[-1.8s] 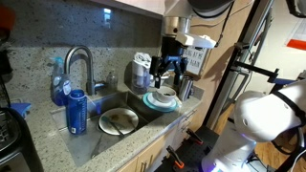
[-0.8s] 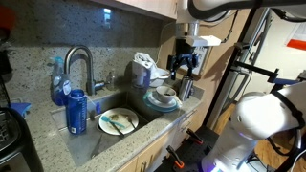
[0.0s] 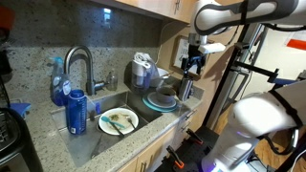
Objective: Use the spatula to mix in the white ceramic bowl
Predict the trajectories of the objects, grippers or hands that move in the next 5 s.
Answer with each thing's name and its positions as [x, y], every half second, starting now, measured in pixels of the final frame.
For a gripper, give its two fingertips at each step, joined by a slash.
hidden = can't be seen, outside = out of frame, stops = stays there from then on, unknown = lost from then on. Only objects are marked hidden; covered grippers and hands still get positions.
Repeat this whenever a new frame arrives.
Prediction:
gripper: [197, 74]/[186, 77] [194, 75]/[183, 77] [194, 72]/[183, 74] [191, 69]/[181, 71] [192, 68]/[182, 71] [192, 68]/[181, 71] [190, 69]/[180, 71] [191, 70]/[181, 72] [190, 70]/[180, 73] [186, 69]/[178, 73] [183, 69]/[176, 73]

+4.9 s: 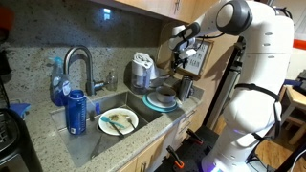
gripper: [184, 68]/[176, 72] [182, 70]/[175, 74] [181, 70]/[174, 74] [178, 71]/[171, 74] [179, 72]/[172, 75] [177, 72]/[171, 76] [176, 73]/[170, 76] [175, 74]/[171, 76] [172, 75]/[172, 75] [172, 74]/[171, 74] [171, 70]/[171, 70]

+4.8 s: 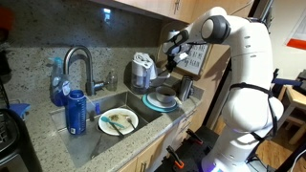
gripper: [171, 72]/[171, 72] [172, 68]/[171, 68] [178, 69]/[174, 71] [180, 68]/[173, 72] [177, 71]/[170, 74] [173, 73]/[166, 77] [171, 73]/[164, 76] [169, 76]/[165, 78] [167, 76]/[165, 77] [167, 75]/[165, 76] [168, 69]/[166, 70]

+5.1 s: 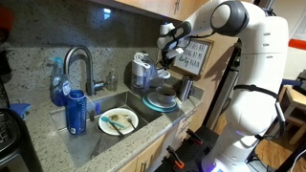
blue spatula with wooden handle: [158, 69] [159, 69] [161, 68] [162, 68] [164, 69] [166, 73] [169, 76] [172, 80] [174, 82] [176, 84] [176, 85]
gripper: [168, 69]/[166, 70] [169, 68]/[167, 69] [176, 64]/[173, 65] [177, 61]/[174, 62] [177, 59]/[174, 60] [182, 59]/[179, 59] [183, 63]/[181, 63] [185, 67]/[183, 67] [185, 71]/[183, 71] [188, 73]/[186, 72] [187, 73]/[185, 73]

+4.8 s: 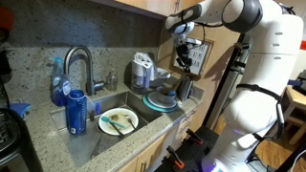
blue spatula with wooden handle: [177, 85] [175, 84] [172, 83] [171, 83] [172, 82] [173, 82] [170, 83] [167, 84] [169, 83] [172, 82] [174, 82]
white ceramic bowl: [166, 95] [165, 93] [163, 92] [163, 92] [164, 92] [164, 92] [163, 91] [160, 92] [162, 92] [164, 93] [165, 94]
gripper: [189, 73]/[186, 73] [184, 72]/[182, 73] [181, 72]/[179, 73] [180, 73]/[178, 73] [184, 74]/[182, 74] [184, 73]/[181, 73] [180, 72]/[178, 73] [178, 73]/[176, 73] [184, 75]/[183, 74] [189, 74]/[188, 74] [185, 73]/[183, 73]

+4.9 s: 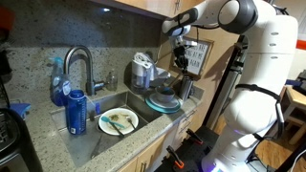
blue spatula with wooden handle: [174, 82] [174, 81] [174, 80] [174, 80] [173, 79] [172, 78] [171, 77] [165, 68] [166, 66] [166, 69] [165, 72]
gripper: [186, 73]/[184, 73] [184, 73]/[182, 73] [187, 70]/[185, 70] [188, 69]/[186, 69] [186, 69]/[184, 70] [185, 69]/[184, 70] [186, 68]/[184, 68] [180, 58]/[178, 58] [182, 58]/[180, 59] [182, 63]/[180, 64] [180, 68]/[178, 69]

